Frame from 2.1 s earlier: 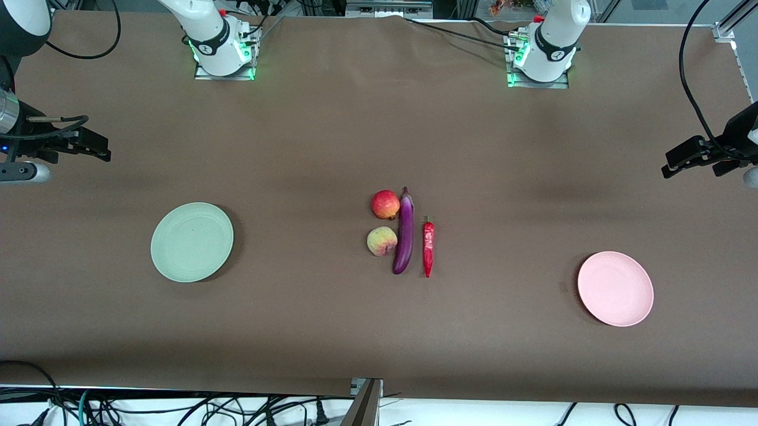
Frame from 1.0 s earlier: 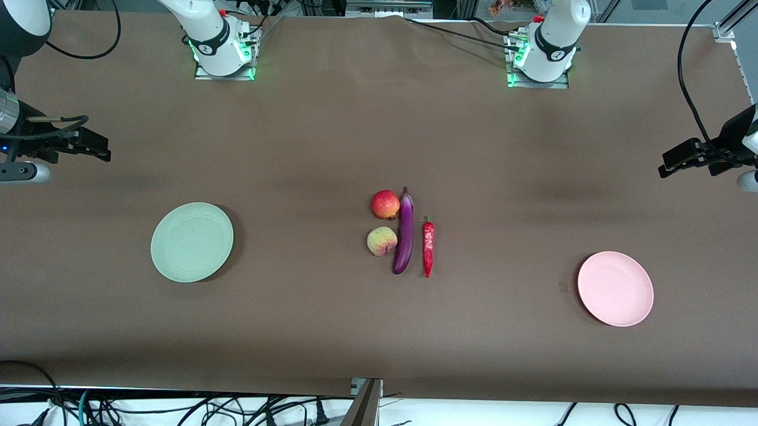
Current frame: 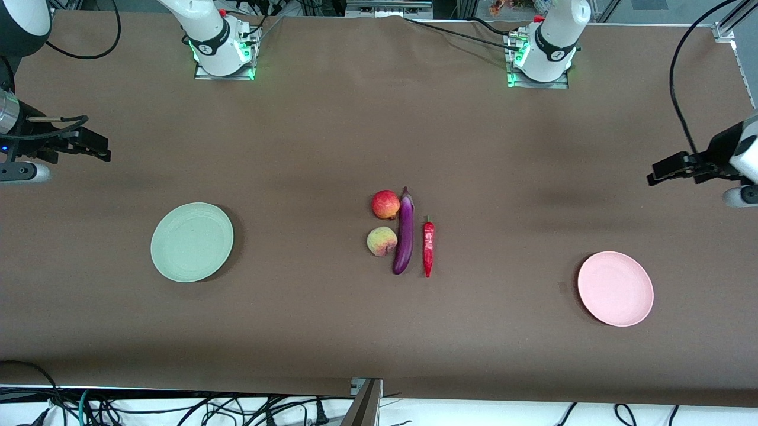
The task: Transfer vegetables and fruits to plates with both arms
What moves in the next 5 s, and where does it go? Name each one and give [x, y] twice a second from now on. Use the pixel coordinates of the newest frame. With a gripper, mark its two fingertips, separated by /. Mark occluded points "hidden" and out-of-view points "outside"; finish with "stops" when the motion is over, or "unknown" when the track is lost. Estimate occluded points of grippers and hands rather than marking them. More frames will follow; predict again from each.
red chili pepper: [428, 247] [428, 247] [428, 247] [428, 247] [428, 247] [427, 247] [484, 261] [555, 279] [602, 291] stops
robot's left gripper: [649, 181]/[692, 179] [549, 195]/[590, 195] [465, 216]/[502, 218] [427, 228]/[458, 231] [422, 231]/[448, 234] [423, 230]/[438, 232] [435, 240]/[445, 239] [523, 260]/[534, 257] [616, 264]/[627, 264] [615, 268]/[624, 268] [604, 272]/[634, 272]
robot's right gripper: [58, 159]/[106, 158] [58, 159]/[106, 158] [62, 162]/[109, 160] [74, 171]/[120, 169] [78, 173]/[123, 171] [97, 178]/[141, 174] [139, 186]/[181, 185] [217, 195]/[256, 198] [297, 208]/[332, 213] [339, 206]/[372, 212] [362, 204]/[393, 209]

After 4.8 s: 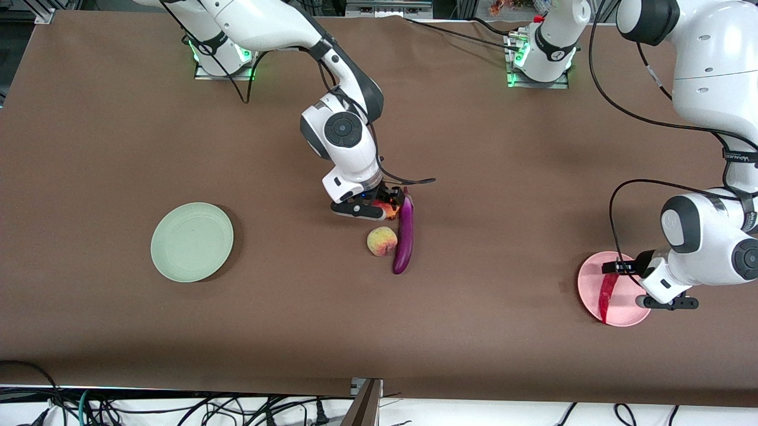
red pomegranate: [385, 205] [385, 205] [385, 205] [385, 205] [385, 205] [352, 211] [291, 222] [224, 231] [179, 237] [171, 241] [174, 245]
robot's left gripper: [605, 270]/[628, 270] [604, 272]/[635, 273] [600, 276]/[632, 276] [613, 285]/[647, 284] [619, 280]/[655, 280] [615, 280]/[650, 279] [604, 280]/[640, 279] [606, 250]/[645, 251] [528, 230]/[567, 230] [428, 212]/[463, 216] [391, 214]/[421, 218]
robot's right gripper: [362, 203]/[393, 208] [364, 204]/[394, 208] [368, 207]/[398, 210] [369, 208]/[398, 211] [371, 210]/[396, 213] [362, 211]/[388, 214] [291, 226]/[321, 227] [202, 244]/[231, 241] [154, 246]/[182, 242] [157, 249]/[184, 247] [160, 254]/[187, 251]

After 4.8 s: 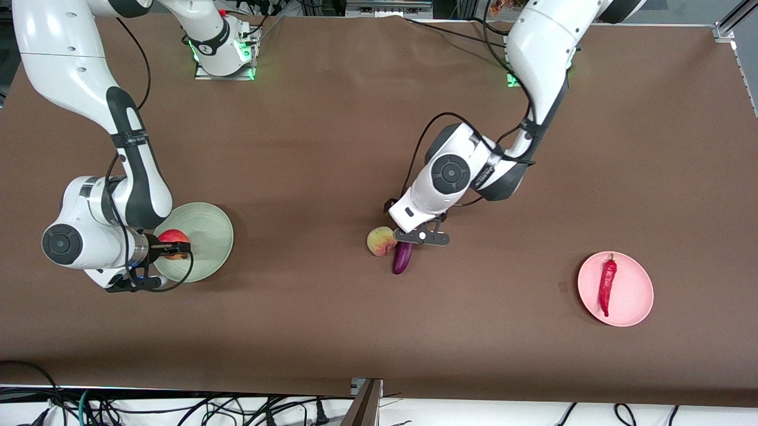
purple eggplant: [404, 232] [404, 232] [427, 228] [479, 222] [583, 243] [636, 262] [635, 273] [628, 275] stops
robot's left gripper: [394, 215]/[425, 219] [392, 219]/[417, 223] [412, 228]/[423, 229] [472, 211]/[485, 211] [577, 231]/[590, 231] [646, 254]/[658, 255] [628, 266]/[645, 270] [632, 275]/[668, 280] [651, 253]/[693, 248] [647, 199]/[694, 193] [644, 160]/[688, 154]
robot's right gripper: [159, 252]/[186, 250] [162, 255]/[189, 253] [158, 258]/[190, 255] [169, 253]/[204, 248] [255, 232]/[291, 230] [319, 240]/[355, 238] [363, 240]/[396, 237] [366, 244]/[399, 240] stops

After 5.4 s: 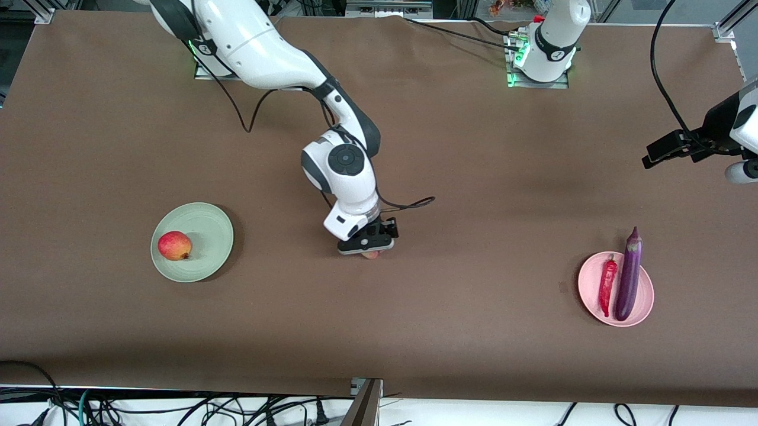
yellow-pink peach: [371, 244] [305, 246] [240, 248] [193, 249] [199, 247] [204, 246] [205, 243] [205, 240] stops
robot's right gripper: [357, 247]/[386, 244] [298, 252]/[330, 247] [209, 262]/[240, 252] [180, 254]/[209, 245] [191, 248]/[219, 239] [193, 250]/[220, 242] [180, 256]/[212, 246] [148, 246]/[185, 235] [104, 229]/[148, 218] [66, 180]/[115, 169] [69, 146]/[116, 141]

